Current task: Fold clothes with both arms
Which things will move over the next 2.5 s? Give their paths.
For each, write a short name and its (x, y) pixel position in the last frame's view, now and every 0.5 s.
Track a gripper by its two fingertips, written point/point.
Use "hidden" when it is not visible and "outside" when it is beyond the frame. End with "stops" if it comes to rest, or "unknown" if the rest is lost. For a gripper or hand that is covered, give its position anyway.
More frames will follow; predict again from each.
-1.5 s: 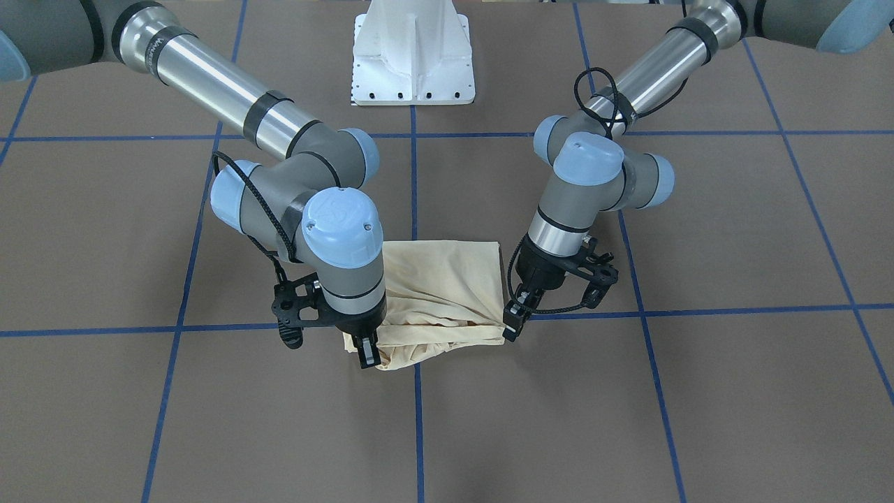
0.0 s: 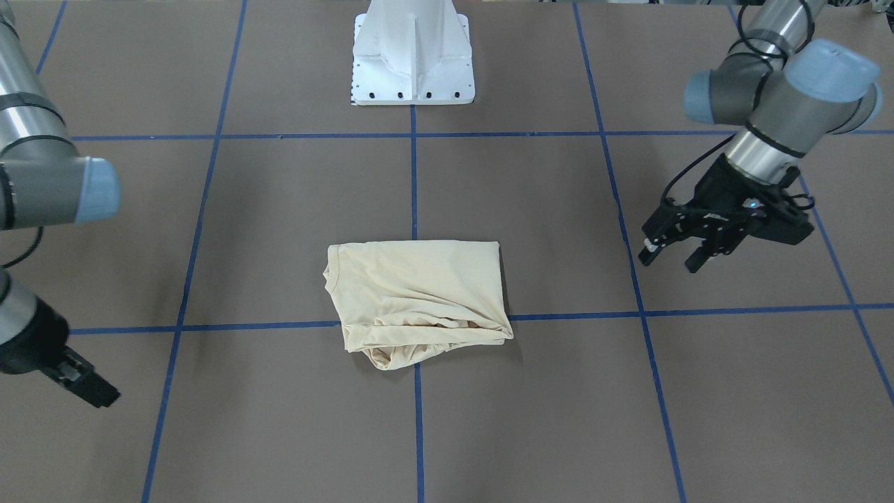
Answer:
robot's left gripper: (674, 275)/(636, 269) (860, 223)/(804, 205) outside outside stops
robot's right gripper: (126, 400)/(86, 365) outside outside outside outside outside

